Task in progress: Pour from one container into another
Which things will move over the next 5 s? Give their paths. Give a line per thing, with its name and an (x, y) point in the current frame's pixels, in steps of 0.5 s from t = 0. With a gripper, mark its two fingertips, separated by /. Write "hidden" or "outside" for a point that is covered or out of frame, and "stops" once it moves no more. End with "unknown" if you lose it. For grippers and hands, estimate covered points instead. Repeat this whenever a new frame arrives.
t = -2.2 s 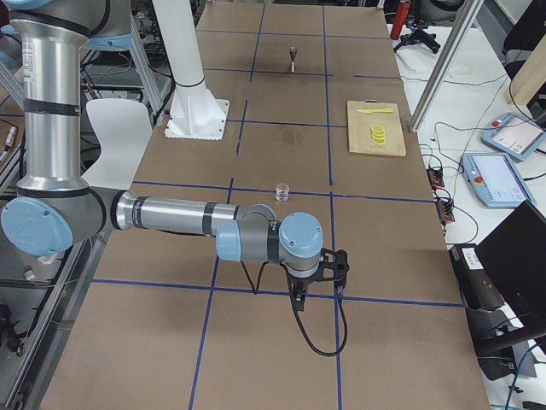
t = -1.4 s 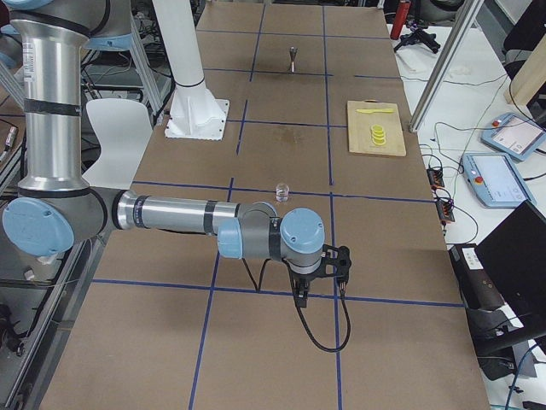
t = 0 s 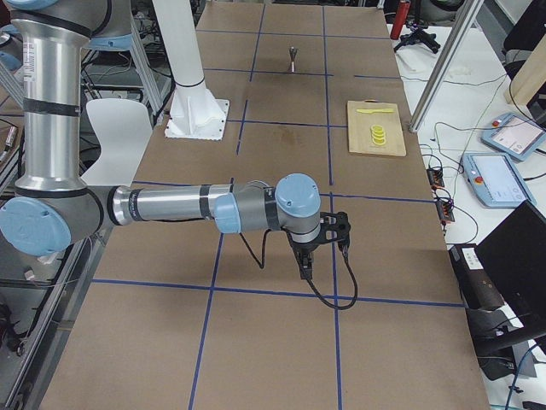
robot's left gripper: (332, 0)/(327, 6) (310, 10)/(306, 17) (286, 23)/(287, 29) (268, 39)/(273, 46) (264, 51)/(270, 60) (271, 54)/(276, 64) (275, 54)/(281, 64) (280, 56)/(287, 66) (284, 56)/(291, 66) stops
robot's right gripper: (306, 242)/(306, 272) (301, 242)/(300, 273) (301, 238)/(299, 268) (301, 237)/(299, 267) (302, 233)/(299, 262) (301, 232)/(299, 262) (302, 231)/(299, 261) (303, 227)/(299, 256) (304, 202)/(298, 229) (301, 190)/(294, 214) (299, 182)/(291, 204)

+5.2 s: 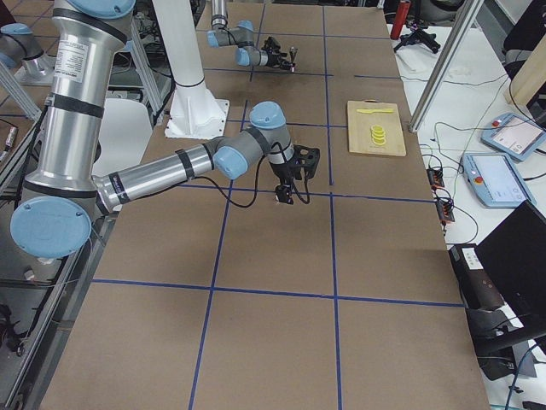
steel jigger: (293, 59) (293, 59) (293, 59) (294, 57) (297, 53) (301, 49) (304, 46) (306, 43) (309, 45) (309, 50) (304, 58)
robot's left gripper: (287, 57)/(294, 66) (290, 57)/(297, 65) (294, 55)/(301, 62) (297, 59)/(302, 65) (298, 59)/(302, 64) (302, 56)/(304, 58) (308, 47)/(310, 49) (311, 46)/(313, 48) (314, 50)/(315, 53) (316, 58)/(315, 61) (312, 72)/(311, 74)
robot's right gripper: (297, 178)/(289, 200) (294, 175)/(286, 196) (291, 173)/(283, 194) (290, 174)/(282, 194) (286, 170)/(277, 190) (283, 166)/(274, 186) (281, 163)/(272, 182) (276, 157)/(269, 175) (272, 154)/(266, 172) (273, 152)/(267, 170) (274, 158)/(270, 176)

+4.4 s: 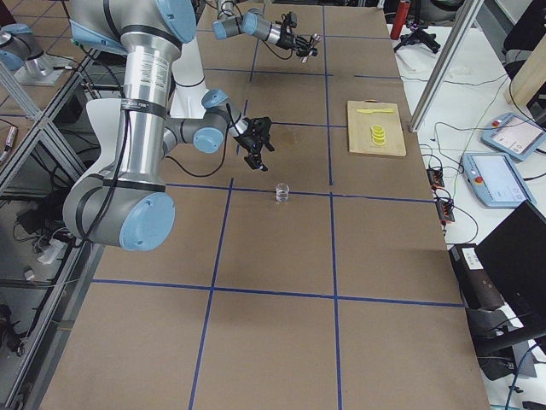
small clear glass cup: (282, 192) (282, 192) (282, 192) (282, 192) (282, 192) (282, 192) (282, 192) (282, 192) (282, 192) (284, 180) (285, 165)
steel jigger: (311, 48) (305, 55) (300, 63) (299, 65) stops
robot's left gripper: (316, 54)/(316, 56) (313, 71)/(313, 73) (306, 74)/(304, 75) stops
robot's right gripper: (272, 152)/(266, 171) (274, 155)/(269, 172) (274, 169)/(271, 185) (273, 176)/(270, 192) (275, 180)/(272, 196) (280, 188)/(277, 203) (284, 185)/(281, 201) (287, 186)/(284, 201) (288, 190)/(285, 203) (291, 187)/(290, 196) (292, 171)/(292, 179)

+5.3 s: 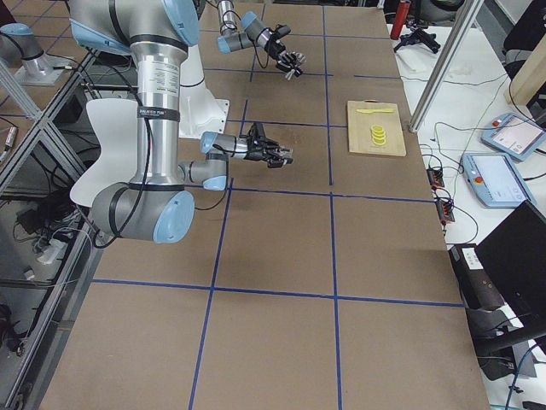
small clear glass cup: (286, 155) (288, 142) (290, 126) (293, 105) (297, 88) (301, 82) (303, 81) (302, 83) (302, 85) (299, 85) (295, 85)
steel jigger: (294, 67) (285, 78) (278, 88) (276, 94) (275, 99) (275, 100) (274, 101) (274, 102) (274, 104) stops
robot's left gripper: (301, 75)/(299, 77) (288, 89)/(285, 90) (283, 100)/(280, 102) (283, 107)/(280, 109) (282, 110)/(279, 111) (280, 110)/(277, 112) (279, 111)/(276, 112) (280, 113)/(277, 115) (279, 114)/(276, 115) (280, 118)/(277, 120) (280, 120)/(277, 121)
robot's right gripper: (289, 154)/(292, 162) (289, 138)/(293, 145) (293, 129)/(297, 134) (295, 106)/(300, 109) (302, 84)/(306, 83) (305, 84)/(309, 82) (305, 87)/(309, 84) (306, 88)/(310, 84) (303, 91)/(307, 86) (301, 90)/(304, 86) (298, 90)/(301, 86)

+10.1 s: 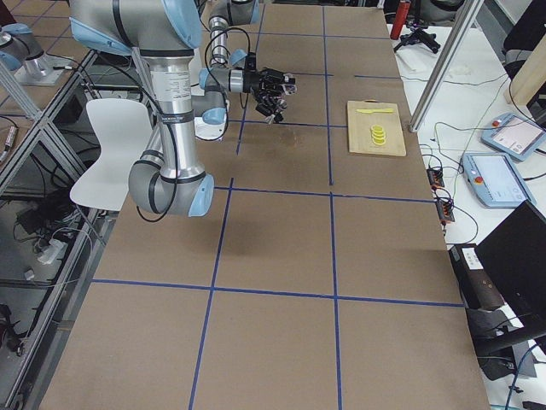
small clear glass cup: (289, 84) (289, 81) (289, 78) (289, 75) (289, 72) (289, 72) (289, 73) (290, 74) (291, 77) (315, 83) (330, 87)
steel jigger: (276, 110) (276, 110) (276, 109) (277, 106) (279, 101) (290, 90) (302, 78) (312, 68) stops
robot's left gripper: (281, 122)/(278, 123) (281, 122)/(278, 123) (281, 121)/(278, 122) (281, 119)/(278, 121) (285, 113)/(282, 114) (295, 96)/(293, 97) (314, 79)/(312, 81) (320, 74)/(318, 76) (321, 73)/(320, 75) stops
robot's right gripper: (294, 90)/(295, 82) (294, 89)/(295, 82) (294, 85)/(295, 78) (294, 79)/(296, 73) (294, 75)/(296, 71) (295, 74)/(296, 72) (295, 74)/(296, 73) (294, 71)/(295, 72) (296, 75)/(297, 76) (327, 88)/(331, 85) (354, 110)/(360, 110)

